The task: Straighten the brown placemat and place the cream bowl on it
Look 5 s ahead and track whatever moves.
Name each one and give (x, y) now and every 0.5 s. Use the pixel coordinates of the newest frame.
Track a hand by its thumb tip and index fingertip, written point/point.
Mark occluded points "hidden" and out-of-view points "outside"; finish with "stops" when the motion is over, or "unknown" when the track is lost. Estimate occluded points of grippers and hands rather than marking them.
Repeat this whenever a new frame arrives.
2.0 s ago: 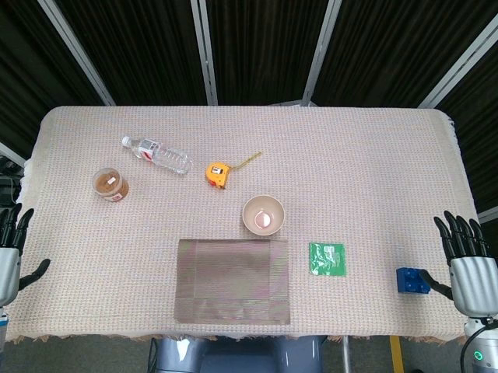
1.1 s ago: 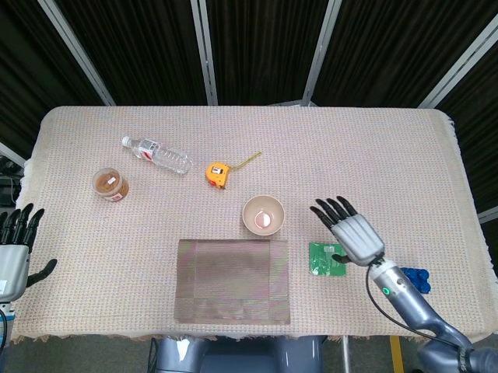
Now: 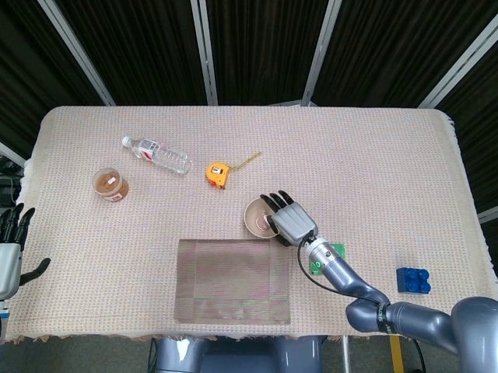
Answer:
cream bowl: (265, 218) (296, 200) (350, 206) (367, 211) stops
left robot hand: (48, 260)/(33, 209) (47, 260)/(32, 210) (54, 264)/(40, 213) (56, 265)/(42, 214) (79, 278)/(78, 228) (132, 300)/(144, 273) (159, 310)/(174, 292) (169, 317)/(183, 302) (174, 316)/(183, 306) (175, 314)/(182, 308) (179, 308)/(184, 303)
right robot hand: (277, 236)/(272, 227) (301, 222)/(300, 214) (354, 229)/(354, 221) (372, 236)/(365, 204) (388, 248)/(386, 203) (407, 261)/(413, 213) (409, 263)/(417, 215) stops

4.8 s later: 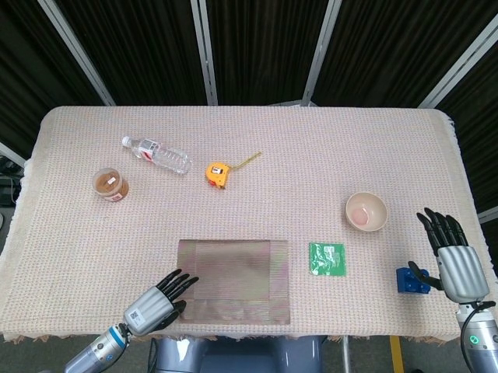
brown placemat: (233, 281) (233, 281) (233, 281) (228, 256) (225, 242) stops
left robot hand: (177, 314)/(181, 309) (184, 300)/(189, 295) (190, 271)/(195, 265) (169, 203)/(172, 196) (128, 182)/(125, 154) (85, 209)/(77, 166) (64, 242)/(56, 197) (67, 245)/(60, 201) (68, 246)/(62, 202) stops
right robot hand: (410, 263)/(418, 214) (409, 262)/(417, 214) (409, 261)/(417, 213) (410, 260)/(419, 212) (400, 265)/(404, 217) (366, 284)/(352, 240) (319, 303)/(288, 267) (299, 309)/(266, 278) (289, 310)/(256, 282) (284, 308)/(251, 281) (284, 305)/(252, 280)

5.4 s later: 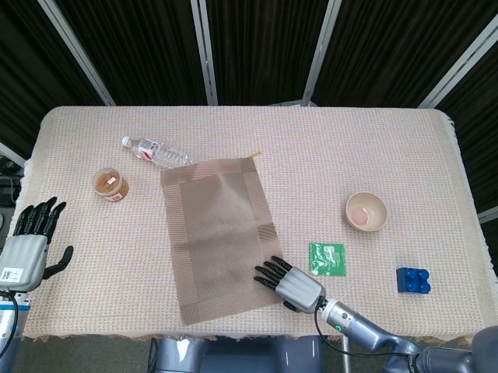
brown placemat: (225, 240) (224, 239) (223, 238) (222, 237) (221, 236) (221, 236) (225, 239) (243, 242) (267, 236) (272, 225) (273, 223)
left robot hand: (71, 248)/(65, 204) (72, 248)/(66, 204) (73, 248)/(68, 204) (74, 249)/(70, 205) (75, 250)/(71, 205) (76, 250)/(72, 206) (77, 251)/(73, 207) (78, 251)/(74, 207) (77, 250)/(73, 207) (75, 249)/(73, 205) (88, 249)/(89, 207)
right robot hand: (284, 303)/(254, 278) (284, 300)/(256, 275) (285, 297)/(259, 274) (287, 293)/(264, 274) (285, 291)/(270, 277) (283, 290)/(276, 282) (287, 291)/(284, 287) (311, 281)/(306, 276) (336, 246)/(332, 240) (339, 211)/(328, 198) (363, 206)/(343, 172)

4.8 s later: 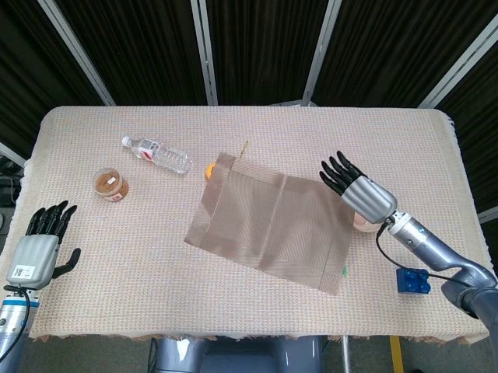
brown placemat: (273, 223) (273, 223) (273, 223) (273, 223) (273, 223) (273, 223) (273, 223) (272, 224) (271, 226) (262, 232) (245, 242)
left robot hand: (78, 249)/(76, 206) (107, 247)/(115, 209) (152, 238)/(169, 213) (174, 237)/(190, 216) (178, 245)/(195, 221) (186, 245)/(201, 222) (187, 244)/(199, 226) (188, 243)/(196, 233) (189, 244)/(193, 239) (182, 256)/(185, 252) (167, 277)/(170, 273)
right robot hand: (342, 197)/(321, 173) (388, 222)/(376, 177) (403, 258)/(420, 203) (404, 261)/(424, 207) (405, 259)/(426, 205) (406, 259)/(429, 205) (407, 258)/(431, 204) stops

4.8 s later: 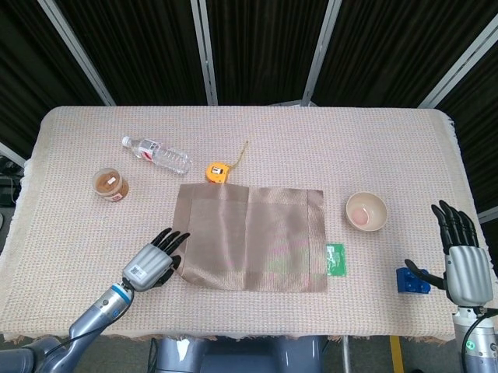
cream bowl: (366, 211) (366, 211) (366, 211) (366, 211) (366, 211) (366, 211) (366, 211) (365, 209) (341, 206) (285, 214) (246, 234)
brown placemat: (251, 239) (237, 246) (229, 251) stops
left robot hand: (172, 271)/(175, 267) (160, 286)/(163, 281) (152, 294)/(157, 288) (140, 294)/(153, 267) (105, 263)/(111, 219) (82, 243)/(79, 197) (77, 238)/(72, 192) (78, 238)/(73, 191) (79, 238)/(74, 191) (75, 236)/(70, 189) (72, 235)/(66, 187)
right robot hand: (406, 260)/(433, 206) (407, 261)/(434, 206) (406, 262)/(434, 207) (405, 264)/(430, 208) (398, 262)/(414, 207) (377, 254)/(378, 204) (366, 246)/(364, 216) (361, 235)/(362, 224) (340, 230)/(342, 224) (294, 236)/(290, 228) (261, 253)/(252, 244)

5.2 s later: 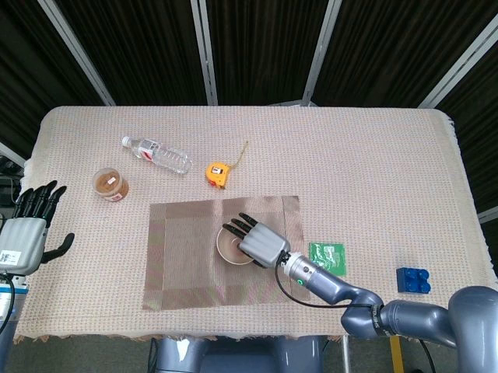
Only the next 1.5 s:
left robot hand: (72, 235)/(65, 187) (72, 235)/(65, 188) (64, 240)/(53, 194) (55, 249)/(42, 204)
right robot hand: (254, 261)/(244, 253) (255, 266)/(223, 239) (310, 247)/(285, 207) (394, 257)/(398, 205)

